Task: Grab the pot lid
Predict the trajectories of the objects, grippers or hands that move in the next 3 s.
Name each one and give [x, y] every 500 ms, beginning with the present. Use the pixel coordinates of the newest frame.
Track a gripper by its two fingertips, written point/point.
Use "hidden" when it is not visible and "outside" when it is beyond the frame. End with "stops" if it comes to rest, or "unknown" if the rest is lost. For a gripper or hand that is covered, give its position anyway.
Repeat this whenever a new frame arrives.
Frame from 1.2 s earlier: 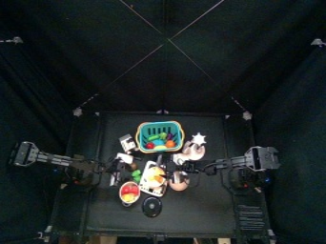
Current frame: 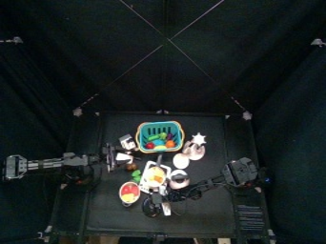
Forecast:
black pot lid: [152, 207] [152, 207] [152, 207] [152, 207] [151, 207] [146, 204] [141, 201]
left gripper: [128, 161]/[128, 159] [125, 170]/[126, 158] stops
right gripper: [148, 201]/[151, 210] [148, 203]/[151, 212] [149, 203]/[151, 211] [150, 205]/[151, 209] [149, 205]/[150, 208] [143, 202]/[144, 205] [138, 199]/[139, 203]

